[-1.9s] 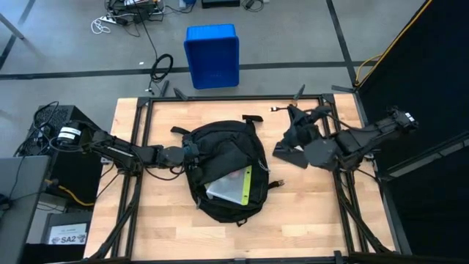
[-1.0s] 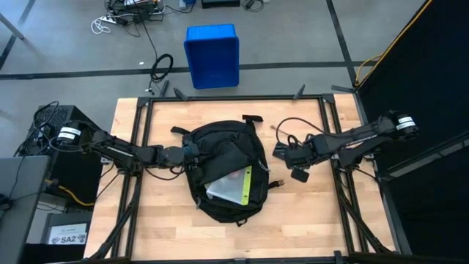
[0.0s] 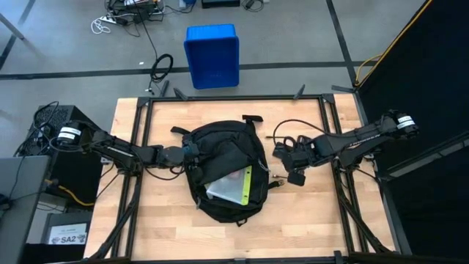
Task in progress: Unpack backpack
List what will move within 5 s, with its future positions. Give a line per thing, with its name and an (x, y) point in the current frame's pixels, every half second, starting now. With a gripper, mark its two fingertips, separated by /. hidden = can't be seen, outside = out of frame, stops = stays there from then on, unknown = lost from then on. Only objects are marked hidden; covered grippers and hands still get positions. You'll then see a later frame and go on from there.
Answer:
black backpack: (226, 171) (226, 171) (226, 171) (225, 169) (224, 167) (226, 171) (227, 174) (226, 171) (223, 161) (222, 156) (222, 156)
clear zip pouch with yellow trim: (229, 178) (229, 178) (229, 178) (228, 175) (227, 171) (229, 174) (230, 175) (231, 174) (235, 176) (236, 171) (236, 171)
robot's left gripper: (212, 155)/(212, 155) (212, 155)/(212, 155) (212, 155)/(212, 155) (213, 155)/(213, 155) (213, 154)/(213, 154) (212, 151)/(212, 151) (211, 151)/(211, 151) (209, 149)/(209, 149) (201, 137)/(201, 137) (203, 140)/(203, 140) (204, 141)/(204, 141)
robot's right gripper: (289, 168)/(292, 156) (251, 195)/(248, 181) (232, 204)/(229, 190) (231, 196)/(230, 184) (232, 186)/(232, 186) (234, 190)/(234, 190) (237, 191)/(237, 191) (243, 179)/(243, 179) (251, 194)/(251, 194) (241, 205)/(240, 199) (228, 197)/(226, 184)

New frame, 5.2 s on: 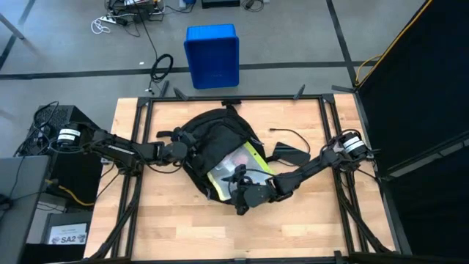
clear zip pouch with yellow trim: (237, 171) (237, 171) (245, 176) (249, 177) (257, 175) (262, 172) (259, 171) (252, 171) (252, 170) stops
robot's left gripper: (204, 141)/(204, 141) (201, 140)/(201, 140) (199, 138)/(199, 138) (198, 137)/(198, 137) (195, 137)/(195, 137) (196, 140)/(196, 140) stops
robot's right gripper: (223, 191)/(222, 180) (222, 188)/(222, 188) (236, 208)/(236, 208) (257, 213)/(257, 213) (280, 212)/(280, 212) (293, 200)/(294, 198) (286, 215)/(286, 206) (254, 222)/(252, 208) (234, 194)/(234, 181) (238, 184)/(238, 174) (240, 176)/(240, 176)

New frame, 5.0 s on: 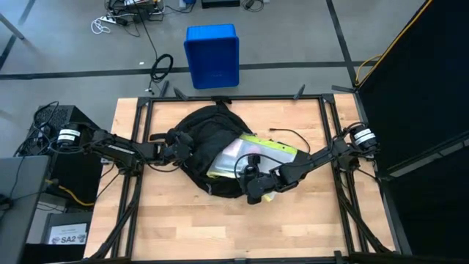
clear zip pouch with yellow trim: (252, 166) (258, 172) (265, 190) (264, 180) (264, 180) (264, 186) (264, 191) (266, 198) (268, 204) (270, 208) (270, 208)
robot's left gripper: (197, 141)/(197, 141) (197, 142)/(197, 142) (200, 141)/(200, 141) (214, 148)/(214, 148) (215, 163)/(216, 171) (216, 188)/(214, 196) (224, 188)/(223, 197) (220, 172)/(220, 179) (209, 162)/(210, 167) (215, 171)/(215, 176) (225, 186)/(224, 191)
robot's right gripper: (240, 176)/(240, 176) (245, 185)/(245, 185) (260, 206)/(260, 206) (258, 193)/(258, 193) (258, 188)/(258, 188) (264, 206)/(264, 206) (266, 214)/(266, 213) (270, 220)/(270, 220) (273, 220)/(273, 220) (264, 204)/(264, 204) (265, 204)/(265, 204)

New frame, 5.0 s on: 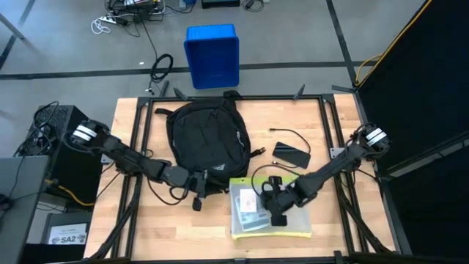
black backpack: (209, 144) (205, 143) (205, 143) (205, 143) (205, 143) (205, 143) (205, 143) (205, 143) (205, 143) (196, 140) (194, 141)
clear zip pouch with yellow trim: (270, 208) (264, 192) (264, 192) (264, 192) (264, 192) (267, 189) (268, 188) (264, 183) (259, 176) (227, 155) (232, 160)
robot's left gripper: (225, 186)/(224, 191) (228, 182)/(227, 187) (232, 200)/(230, 204) (242, 199)/(238, 208) (238, 201)/(233, 212) (244, 186)/(243, 196) (245, 188)/(245, 189) (253, 187)/(253, 188) (248, 169)/(247, 170) (215, 157)/(215, 158) (220, 173)/(220, 174)
robot's right gripper: (265, 204)/(265, 204) (257, 184)/(257, 184) (256, 183)/(256, 183) (256, 183)/(256, 183) (256, 183)/(256, 183) (254, 185)/(254, 185) (253, 187)/(253, 187) (255, 188)/(255, 188) (255, 170)/(255, 170) (256, 176)/(256, 176) (255, 189)/(255, 189)

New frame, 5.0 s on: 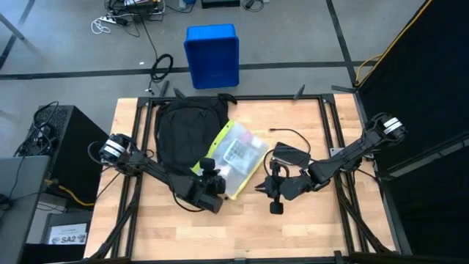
black backpack: (194, 141) (197, 145) (199, 149) stops
clear zip pouch with yellow trim: (232, 160) (236, 162) (240, 165) (240, 167) (240, 168) (240, 166) stops
black power bank: (291, 155) (295, 156) (299, 158) (299, 158) (300, 158) stops
robot's left gripper: (220, 173)/(220, 174) (228, 180)/(228, 181) (225, 179)/(226, 181) (223, 178)/(224, 183) (222, 171)/(223, 184) (223, 169)/(225, 181) (216, 167)/(218, 179) (225, 189)/(224, 202) (241, 203)/(239, 213) (242, 198)/(240, 206) (242, 194)/(240, 199)
robot's right gripper: (255, 189)/(255, 189) (250, 202)/(250, 196) (250, 200)/(249, 194) (250, 200)/(250, 193) (248, 195)/(248, 188) (247, 192)/(248, 186) (247, 188)/(247, 181) (246, 187)/(247, 180) (246, 188)/(247, 182) (247, 188)/(247, 182) (249, 198)/(249, 192)

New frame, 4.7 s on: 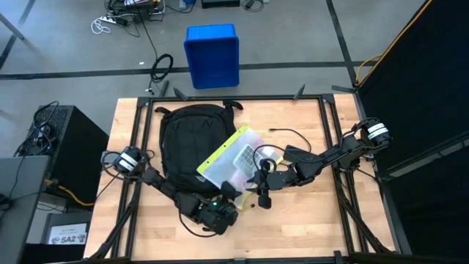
clear zip pouch with yellow trim: (240, 166) (241, 163) (242, 160) (243, 160) (240, 162) (233, 164) (226, 166) (227, 166) (229, 169) (234, 171) (237, 169)
short black USB cable: (293, 146) (293, 146) (293, 146) (293, 146) (293, 147) (292, 150) (292, 154) (291, 156) (290, 158) stops
robot's left gripper: (242, 193)/(240, 201) (242, 195)/(242, 196) (248, 188)/(248, 188) (252, 187)/(252, 187) (247, 190)/(247, 190) (231, 197)/(231, 197) (210, 191)/(210, 191) (201, 189)/(201, 189) (205, 197)/(205, 197) (218, 204)/(218, 204) (224, 202)/(224, 202)
robot's right gripper: (247, 189)/(247, 183) (252, 205)/(251, 199) (252, 206)/(251, 198) (249, 196)/(249, 190) (250, 193)/(250, 193) (253, 190)/(253, 190) (266, 184)/(266, 184) (279, 180)/(280, 180) (272, 191)/(272, 184) (265, 200)/(264, 192) (265, 198)/(264, 190)

